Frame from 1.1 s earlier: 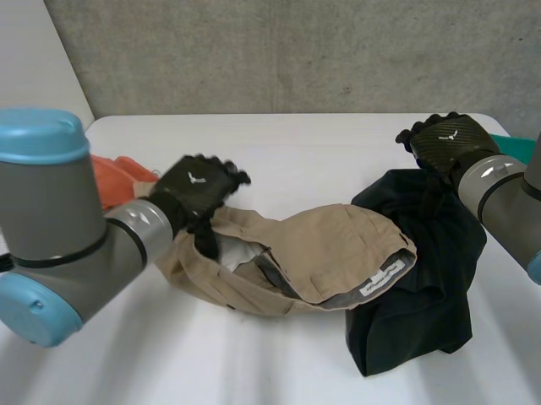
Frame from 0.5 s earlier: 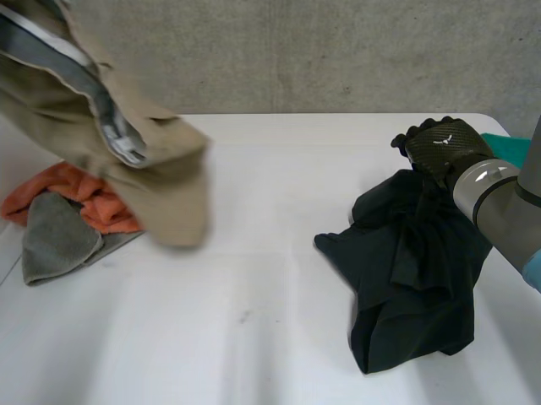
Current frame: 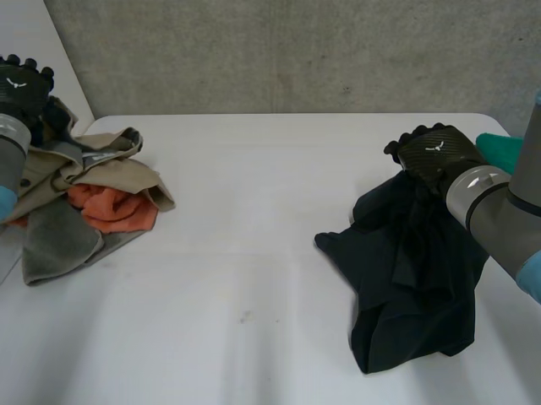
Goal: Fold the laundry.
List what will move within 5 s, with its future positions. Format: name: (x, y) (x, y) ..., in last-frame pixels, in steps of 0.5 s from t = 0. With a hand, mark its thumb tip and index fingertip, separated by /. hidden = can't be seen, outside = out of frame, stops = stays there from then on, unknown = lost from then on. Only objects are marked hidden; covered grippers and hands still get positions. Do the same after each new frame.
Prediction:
black shorts: (414, 265) (414, 265) (414, 268) (311, 199) (297, 238) (298, 216) (302, 178) (300, 223) (299, 236) (297, 238) (301, 163)
left gloved robot hand: (56, 123)/(54, 91) (265, 246)/(307, 159) (389, 305)/(405, 278) (216, 172)/(232, 152) (178, 229)/(203, 171) (175, 212)/(199, 162) (181, 176)/(200, 147) (208, 235)/(227, 197) (199, 297)/(218, 243) (218, 290)/(232, 258) (178, 192)/(193, 167)
right gloved robot hand: (414, 221)/(386, 151) (478, 199)/(446, 121) (459, 213)/(441, 179) (374, 169)/(358, 142) (410, 227)/(387, 164) (419, 200)/(399, 146) (422, 151)/(406, 119) (385, 201)/(355, 152) (401, 266)/(380, 192) (398, 254)/(385, 215) (418, 174)/(407, 150)

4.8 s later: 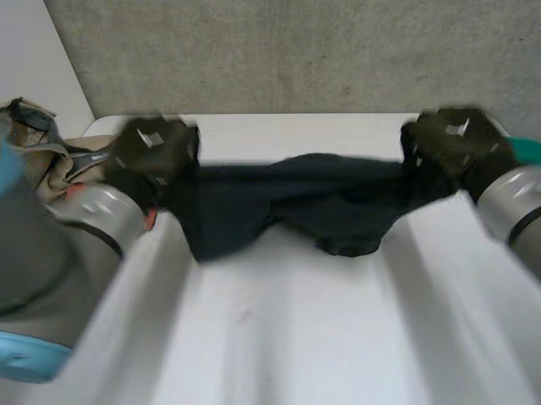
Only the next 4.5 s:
black shorts: (304, 201) (296, 105) (270, 191) (275, 213) (275, 224) (278, 227) (292, 241) (312, 269) (308, 259) (304, 255)
left gloved robot hand: (178, 192)/(193, 167) outside (139, 44)/(147, 20) (161, 180)/(177, 133) (176, 282)/(197, 228) (175, 318)/(200, 276) (171, 333)/(201, 295) (204, 288)/(230, 249) (208, 251)/(226, 226) (208, 252)/(227, 228)
right gloved robot hand: (418, 174)/(407, 150) outside (409, 62)/(396, 40) (411, 196)/(390, 159) (398, 279)/(374, 234) (390, 289)/(366, 249) (423, 302)/(391, 268) (440, 290)/(410, 250) (429, 314)/(399, 248) (407, 326)/(388, 290)

